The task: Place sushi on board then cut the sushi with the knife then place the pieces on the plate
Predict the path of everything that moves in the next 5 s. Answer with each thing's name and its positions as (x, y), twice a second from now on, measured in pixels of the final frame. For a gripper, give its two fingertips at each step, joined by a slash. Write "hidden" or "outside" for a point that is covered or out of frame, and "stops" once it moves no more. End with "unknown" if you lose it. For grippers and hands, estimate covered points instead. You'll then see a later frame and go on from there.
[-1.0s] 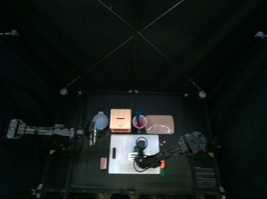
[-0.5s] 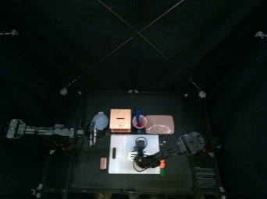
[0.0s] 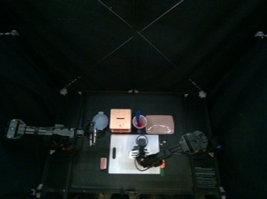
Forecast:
robot's right gripper: (135, 150)/(144, 150) (138, 147)/(147, 145) (142, 142)/(150, 139) (149, 133)/(155, 129) (153, 125)/(159, 121) (153, 121)/(159, 115) (155, 118)/(160, 111) (153, 118)/(158, 110) (152, 119)/(156, 111) (149, 123)/(150, 114) (146, 125)/(146, 116)

